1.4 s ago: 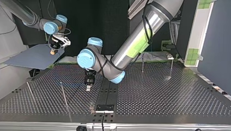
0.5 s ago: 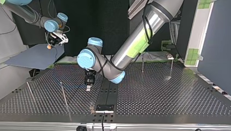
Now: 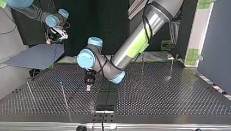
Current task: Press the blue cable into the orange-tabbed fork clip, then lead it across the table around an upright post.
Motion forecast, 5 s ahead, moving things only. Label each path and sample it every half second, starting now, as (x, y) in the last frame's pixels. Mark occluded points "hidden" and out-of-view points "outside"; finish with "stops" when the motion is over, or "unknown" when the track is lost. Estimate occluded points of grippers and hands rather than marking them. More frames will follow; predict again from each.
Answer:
blue cable: (61, 74) (62, 73) (64, 73) (65, 72) (69, 72) (70, 72) (72, 69) (75, 67) (76, 66) (76, 66) (75, 67)
robot's left gripper: (89, 87) (89, 87) (90, 87) (90, 88) (90, 87) (91, 86) (91, 86) (98, 82) (97, 77) (89, 82) (85, 87)
robot's right gripper: (50, 41) (55, 40) (60, 40) (65, 44) (71, 45) (69, 47) (64, 45) (64, 47) (65, 48) stops

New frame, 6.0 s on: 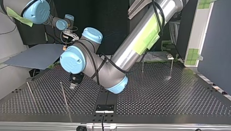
blue cable: (71, 67) (71, 68) (72, 68) (72, 68) (72, 68) (72, 68) (70, 70) (68, 72) (66, 76) (63, 78) (59, 76)
robot's left gripper: (74, 85) (71, 85) (75, 86) (76, 86) (77, 84) (80, 82) (82, 77) (85, 74) (88, 75) stops
robot's right gripper: (66, 48) (66, 48) (66, 48) (66, 48) (66, 49) (66, 53) (63, 60) (58, 64) (52, 74) (41, 77) (36, 73)

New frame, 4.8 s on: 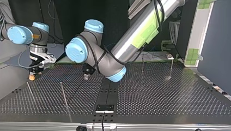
blue cable: (60, 78) (59, 74) (58, 71) (58, 73) (57, 75) (56, 75) (54, 76) (52, 75) (51, 75) (52, 76) (54, 76)
robot's left gripper: (89, 76) (89, 76) (89, 76) (89, 76) (85, 75) (79, 74) (71, 74) (64, 72) (61, 78) (62, 81) (68, 81)
robot's right gripper: (35, 77) (37, 66) (33, 68) (32, 74) (35, 75) (38, 76) (39, 77) (41, 77) (42, 77) stops

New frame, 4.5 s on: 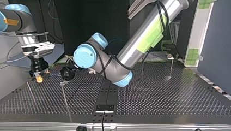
blue cable: (52, 76) (54, 76) (56, 76) (58, 78) (58, 82) (56, 86) (57, 91) (59, 93) (60, 93) (62, 93) (64, 92)
robot's left gripper: (62, 81) (68, 81) (71, 82) (77, 87) (79, 93) (76, 95) (75, 97) (77, 98) (80, 96) (82, 94) (84, 93)
robot's right gripper: (43, 77) (43, 77) (43, 77) (42, 78) (41, 82) (40, 88) (42, 92) (43, 93) (44, 90) (49, 85) (51, 82)

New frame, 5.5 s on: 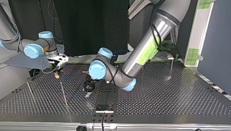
blue cable: (66, 92) (66, 89) (66, 88) (67, 86) (68, 85) (68, 84) (69, 84) (69, 83) stops
robot's left gripper: (86, 94) (85, 93) (83, 90) (82, 89) (82, 89) (83, 90) (83, 89) (84, 89) (84, 89) (85, 88) (87, 85)
robot's right gripper: (59, 74) (65, 68) (66, 65) (68, 61) (70, 57) (70, 57) (71, 55) (72, 54) stops

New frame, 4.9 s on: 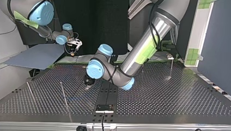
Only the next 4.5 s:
robot's left gripper: (87, 86) (89, 81) (86, 78) (78, 85) (72, 85) (72, 85) (77, 86) (78, 86) (81, 84) (83, 89)

